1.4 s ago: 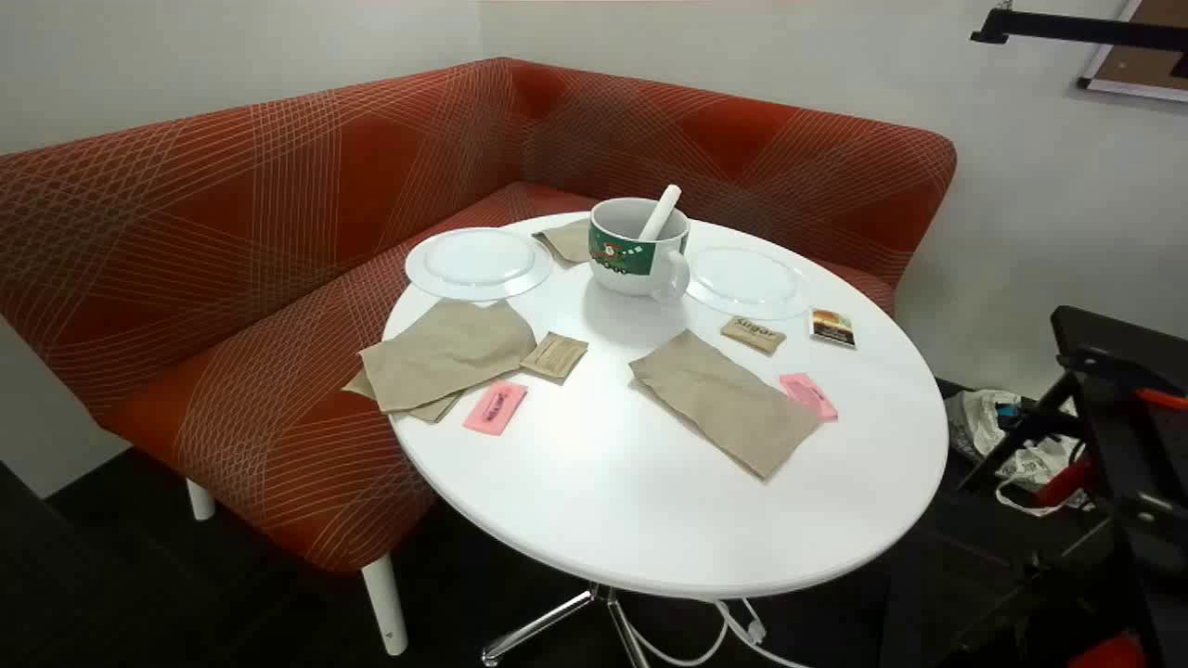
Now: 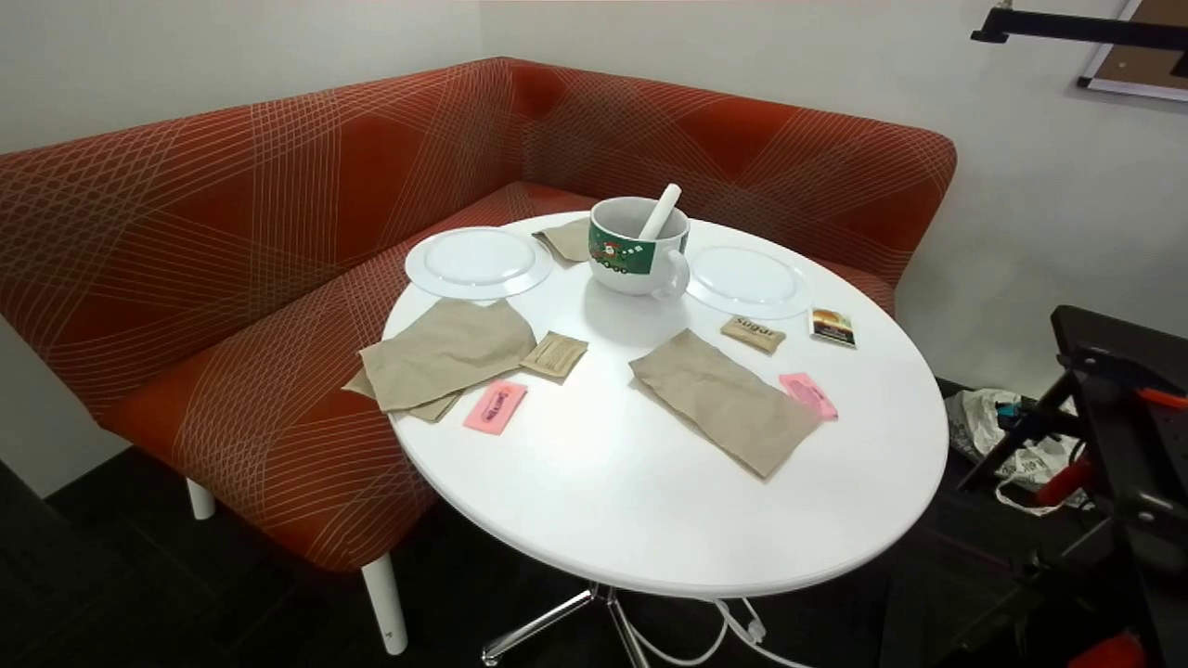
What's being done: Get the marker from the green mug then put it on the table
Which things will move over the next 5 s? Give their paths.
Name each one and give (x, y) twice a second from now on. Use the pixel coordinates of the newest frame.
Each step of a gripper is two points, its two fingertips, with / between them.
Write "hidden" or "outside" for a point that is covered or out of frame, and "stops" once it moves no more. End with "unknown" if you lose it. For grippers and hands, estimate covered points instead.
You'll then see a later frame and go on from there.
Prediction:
gripper: outside outside (789, 89)/(687, 70) (768, 183)/(677, 166) (727, 174)/(648, 150) (706, 174)/(633, 151) (692, 195)/(623, 173) (672, 208)/(631, 195) (672, 218)/(627, 204) (669, 220)/(626, 207) (669, 227)/(626, 214)

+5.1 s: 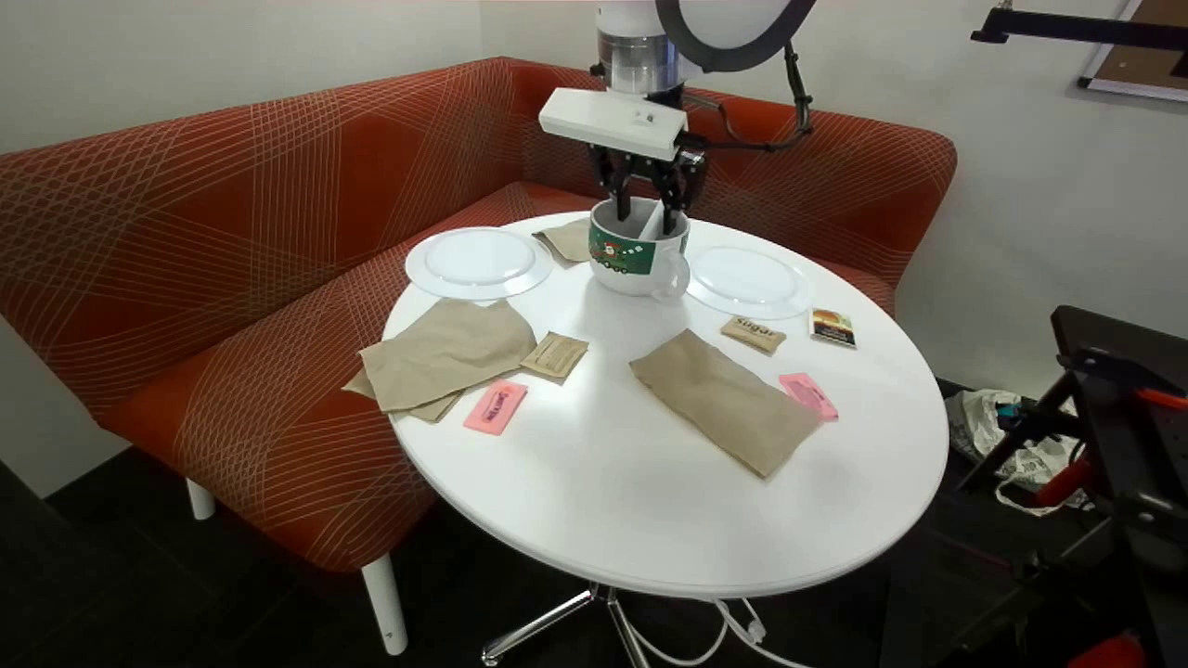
white marker with black cap: (646, 234) (638, 229) (627, 206) (647, 122) (658, 104) (656, 183) (654, 295) (631, 396) (618, 437) stops
gripper: (668, 228)/(626, 216) (650, 229)/(637, 225) (643, 198)/(629, 194) (664, 112)/(648, 108) (676, 95)/(655, 90) (673, 176)/(649, 170) (671, 288)/(647, 283) (644, 397)/(623, 392) (630, 413)/(602, 405) (651, 395)/(564, 371) (693, 372)/(578, 345)

